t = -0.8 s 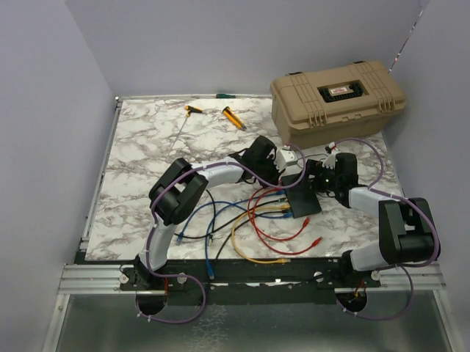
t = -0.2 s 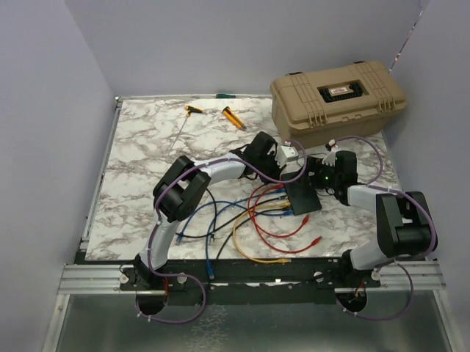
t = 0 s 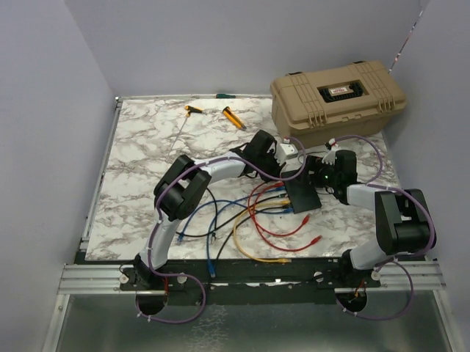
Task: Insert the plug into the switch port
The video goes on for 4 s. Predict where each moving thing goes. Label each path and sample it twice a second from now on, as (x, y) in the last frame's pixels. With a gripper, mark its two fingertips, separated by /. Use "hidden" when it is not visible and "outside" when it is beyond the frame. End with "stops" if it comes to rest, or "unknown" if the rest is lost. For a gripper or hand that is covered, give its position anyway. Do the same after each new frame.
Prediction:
black network switch: (301, 191) (297, 187) (295, 186) (293, 189) (292, 193) stops
red ethernet cable: (279, 218) (272, 208) (267, 204) (265, 208) (264, 211) stops
red ethernet cable: (275, 210) (271, 202) (268, 199) (265, 203) (263, 206) stops
yellow ethernet cable: (258, 232) (253, 221) (248, 215) (246, 220) (245, 224) stops
blue ethernet cable: (231, 214) (228, 200) (225, 192) (222, 195) (220, 198) stops
blue ethernet cable: (232, 221) (229, 207) (226, 200) (224, 204) (222, 207) stops
black ethernet cable: (220, 214) (208, 194) (201, 182) stops
black ethernet cable: (242, 226) (235, 218) (231, 215) (229, 219) (228, 222) stops
left gripper: (280, 177)/(275, 180) (277, 172)/(272, 174) (275, 167)/(270, 171) (276, 164)/(268, 172) (276, 161)/(266, 173) (253, 141)/(240, 144) (218, 136)/(201, 130) (179, 144)/(161, 146) (159, 149)/(140, 154)
right gripper: (304, 170)/(311, 185) (299, 167)/(305, 182) (297, 166)/(302, 180) (298, 168)/(305, 180) (299, 169)/(309, 179) (314, 169)/(322, 180) (338, 164)/(338, 180) (360, 172)/(353, 194) (366, 174)/(356, 197)

